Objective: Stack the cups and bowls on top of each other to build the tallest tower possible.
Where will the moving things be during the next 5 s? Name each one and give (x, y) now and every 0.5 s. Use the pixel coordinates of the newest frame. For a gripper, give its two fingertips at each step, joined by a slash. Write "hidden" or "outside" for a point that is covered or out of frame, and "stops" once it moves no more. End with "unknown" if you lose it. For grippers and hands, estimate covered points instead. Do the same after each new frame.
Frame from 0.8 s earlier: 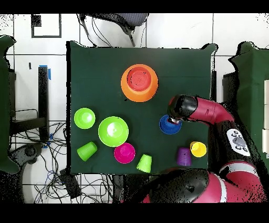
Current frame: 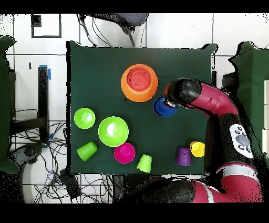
blue bowl: (165, 106) (161, 93) (157, 73) (161, 65) (165, 67) (165, 75) (163, 81) (162, 82) (156, 83) (147, 81) (149, 73)
gripper: (169, 98)/(169, 98) (166, 84)/(166, 84) (164, 64)/(164, 64) (170, 56)/(170, 56) (179, 59)/(179, 59) (174, 68)/(174, 68) (170, 75)/(170, 75) (172, 75)/(172, 75) (163, 76)/(163, 76) (155, 74)/(155, 74) (159, 64)/(159, 64)

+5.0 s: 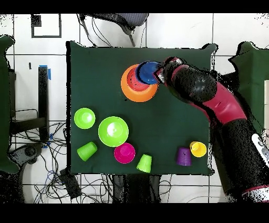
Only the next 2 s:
blue bowl: (149, 73) (152, 69) (143, 74) (138, 77) (141, 80)
gripper: (156, 67)/(156, 67) (162, 61)/(162, 61) (153, 66)/(153, 66) (144, 69)/(144, 69) (148, 72)/(148, 72)

